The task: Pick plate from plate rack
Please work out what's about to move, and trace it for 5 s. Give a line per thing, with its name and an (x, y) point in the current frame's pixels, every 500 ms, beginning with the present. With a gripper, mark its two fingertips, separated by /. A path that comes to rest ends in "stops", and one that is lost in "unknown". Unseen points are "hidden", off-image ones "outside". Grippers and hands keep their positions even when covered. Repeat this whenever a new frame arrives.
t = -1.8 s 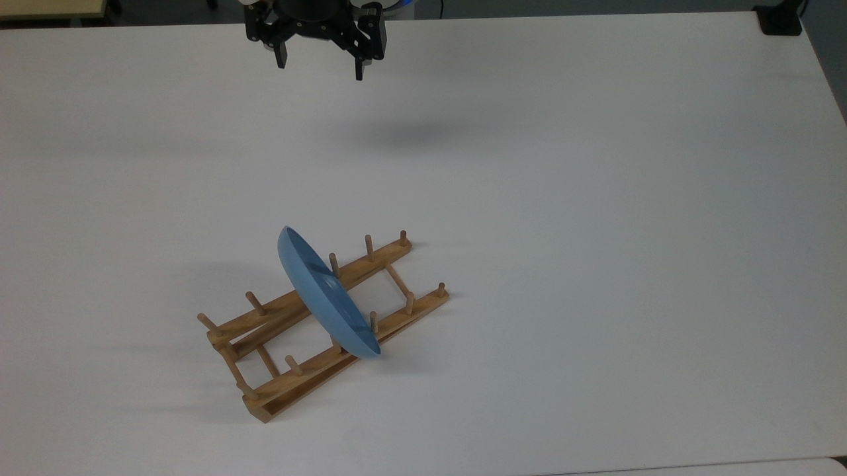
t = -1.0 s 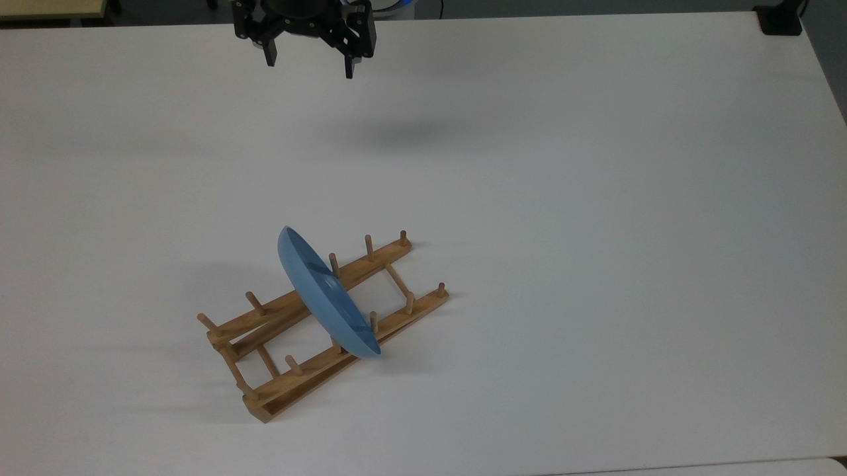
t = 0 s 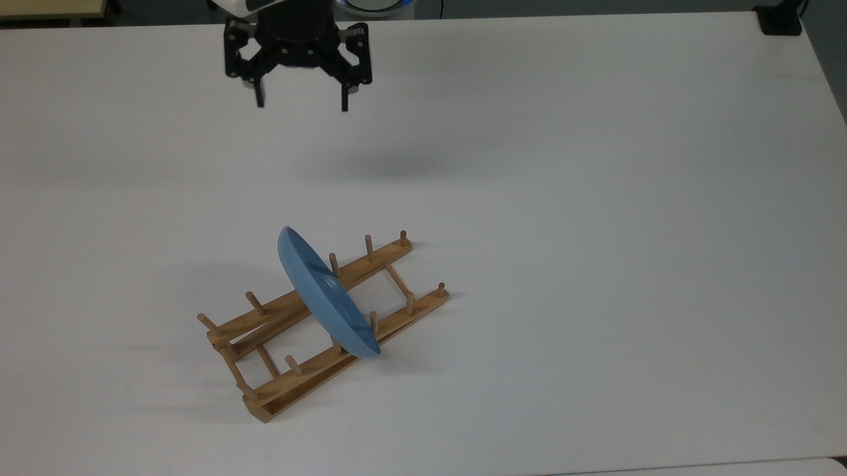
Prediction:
gripper: (264, 104)/(340, 108) (233, 188)/(311, 194) (237, 247)/(306, 251) (260, 264)/(319, 264) (268, 271)/(299, 271) (271, 272)/(297, 272) (273, 272)/(286, 272) (269, 267)/(280, 267) (253, 243)/(263, 244) (252, 238)/(268, 239) (285, 251)/(333, 253)

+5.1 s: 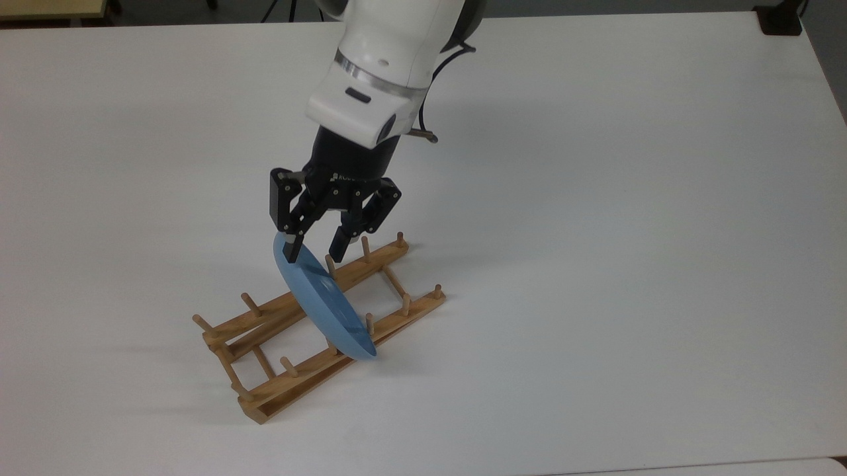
blue plate: (324, 294) (324, 294) (324, 294) (325, 294) (324, 293) (313, 280) (298, 271) (324, 252) (329, 177) (321, 162) (320, 168)
gripper: (290, 258)/(333, 258) (290, 265)/(320, 265) (282, 265)/(302, 265) (281, 265)/(287, 265) (277, 264)/(284, 264) (252, 243)/(259, 244) (224, 229)/(231, 230) (250, 221)/(256, 221) (253, 158)/(259, 157) (257, 162)/(262, 162) (258, 174)/(262, 173)

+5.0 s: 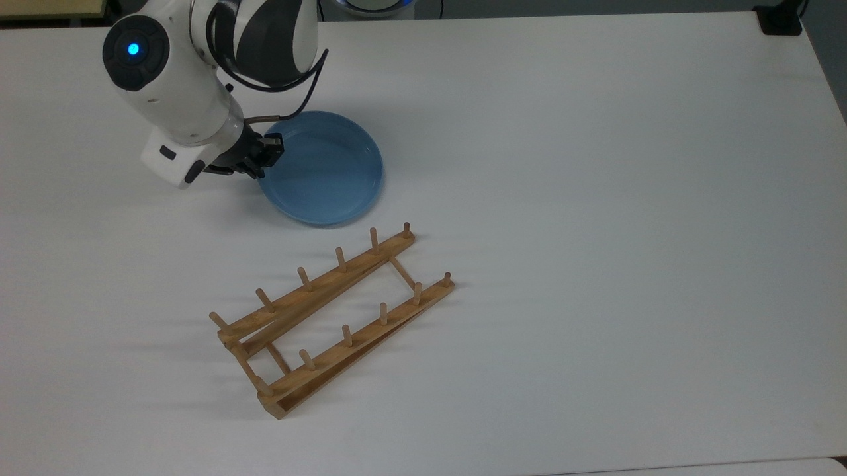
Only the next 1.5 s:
gripper: (258, 174)/(262, 174) (224, 167)/(245, 162) (224, 161)/(276, 156) (259, 113)/(327, 117)

